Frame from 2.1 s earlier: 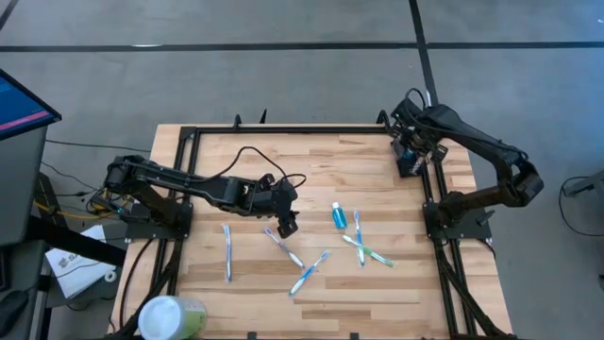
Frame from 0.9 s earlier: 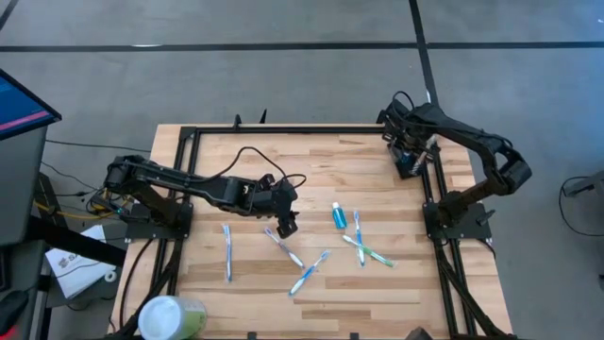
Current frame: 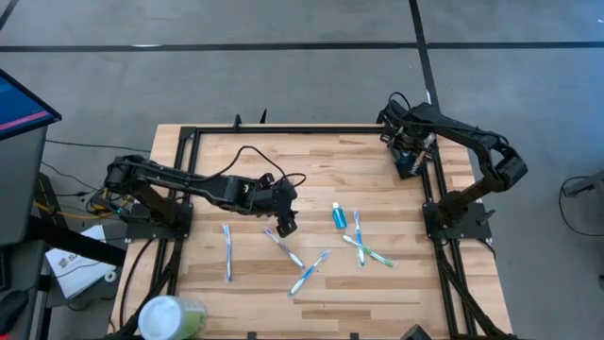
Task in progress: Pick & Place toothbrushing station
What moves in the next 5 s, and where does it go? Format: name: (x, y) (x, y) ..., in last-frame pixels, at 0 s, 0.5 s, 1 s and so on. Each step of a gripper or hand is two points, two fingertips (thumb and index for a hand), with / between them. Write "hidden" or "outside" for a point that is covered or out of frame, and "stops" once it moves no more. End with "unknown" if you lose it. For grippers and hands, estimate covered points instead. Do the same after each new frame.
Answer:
hand on the left: outside outside outside outside outside outside outside (585, 174)/(580, 165) outside (427, 52)/(425, 60) outside
robot's right gripper: (402, 152)/(408, 154) (402, 152)/(409, 154) (400, 151)/(410, 155) (399, 150)/(409, 154) (402, 146)/(411, 149) (402, 138)/(411, 142) (401, 133)/(410, 137) (397, 120)/(405, 124) (375, 127)/(381, 128) (375, 178)/(376, 178) (365, 199)/(365, 199)

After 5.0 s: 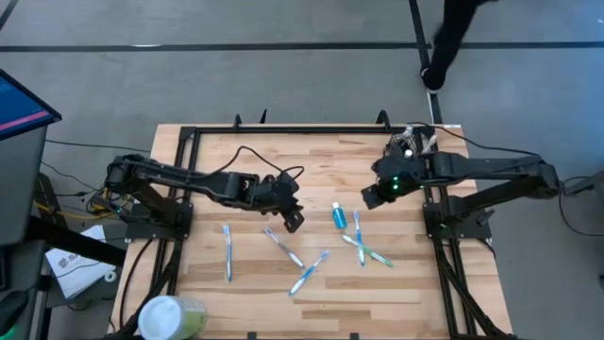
robot's left gripper: (298, 200)/(303, 206) (307, 218)/(307, 218) (298, 221)/(298, 221) (298, 217)/(298, 217) stops
robot's right gripper: (364, 201)/(364, 201) (353, 212)/(354, 212) (348, 216)/(348, 216) (355, 213)/(355, 213) (350, 215)/(350, 215) (344, 221)/(344, 221) (336, 223)/(336, 223) (334, 223)/(334, 223) (338, 219)/(338, 219) (343, 216)/(343, 216) (343, 215)/(343, 215)

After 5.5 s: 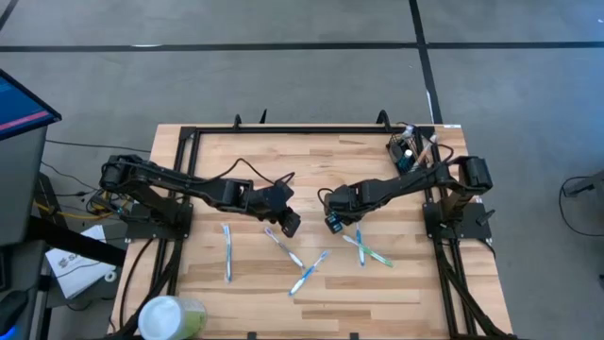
robot's left gripper: (299, 217)/(299, 217) (299, 218)/(299, 218) (299, 218)/(299, 218) (299, 218)/(299, 218) (299, 220)/(299, 220) (299, 220)/(299, 220) (299, 221)/(299, 221) (299, 220)/(299, 220) (309, 220)/(309, 220) (326, 216)/(326, 216) (332, 206)/(332, 206)
robot's right gripper: (345, 218)/(345, 218) (344, 219)/(344, 219) (344, 220)/(344, 220) (340, 222)/(340, 222) (326, 230)/(326, 230) (340, 223)/(340, 223) (322, 227)/(322, 227) (326, 219)/(326, 219) (340, 204)/(340, 204) (352, 212)/(352, 212) (364, 205)/(364, 205)

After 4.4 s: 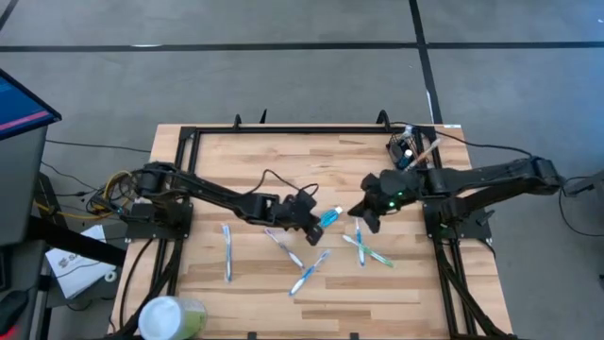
robot's left gripper: (320, 219)/(320, 219) (333, 205)/(333, 205) (334, 201)/(334, 201) (331, 203)/(338, 212) (330, 203)/(337, 218) (327, 210)/(334, 224) (324, 214)/(331, 228) (321, 209)/(329, 222) stops
robot's right gripper: (349, 214)/(349, 214) (361, 206)/(361, 206) (368, 183)/(368, 183) (370, 173)/(370, 173) (371, 174)/(371, 174) (370, 176)/(370, 176) (369, 177)/(369, 177) (369, 177)/(369, 177) (369, 177)/(369, 177) (369, 178)/(369, 177) (368, 183)/(371, 178)

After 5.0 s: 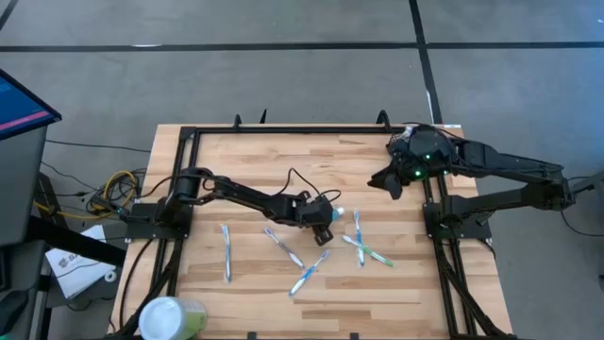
blue mouthwash bottle: (330, 216) (332, 204) (334, 192) (336, 180) stops
robot's left gripper: (323, 214)/(327, 221) (326, 201)/(331, 208) (326, 191)/(331, 199) (328, 177)/(333, 185) (327, 173)/(333, 182) stops
robot's right gripper: (368, 183)/(371, 178) (369, 180)/(373, 177) (367, 183)/(371, 182) (354, 177)/(357, 177) (352, 170)/(358, 171) (346, 169)/(351, 170) stops

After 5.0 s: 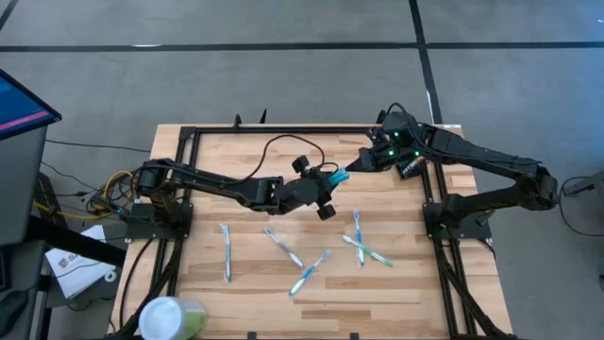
blue mouthwash bottle: (339, 177) (339, 176) (339, 176) (339, 176) (339, 176) (340, 176) (340, 176) (349, 168) (376, 145) (404, 131) (428, 127)
robot's left gripper: (332, 173)/(337, 182) (332, 173)/(337, 182) (332, 173)/(337, 182) (333, 172)/(338, 182) (333, 172)/(338, 181) (333, 174)/(338, 183) (333, 174)/(339, 185) (317, 159)/(330, 176) (313, 164)/(323, 180) (305, 181)/(311, 196) (287, 173)/(294, 186)
robot's right gripper: (345, 169)/(350, 170) (345, 172)/(349, 173) (345, 172)/(349, 173) (344, 172)/(348, 174) (342, 172)/(345, 174) (342, 173)/(346, 175) (344, 175)/(346, 176) (347, 171)/(349, 171) (376, 144)/(378, 146) (401, 126)/(404, 129) (433, 116)/(437, 118)

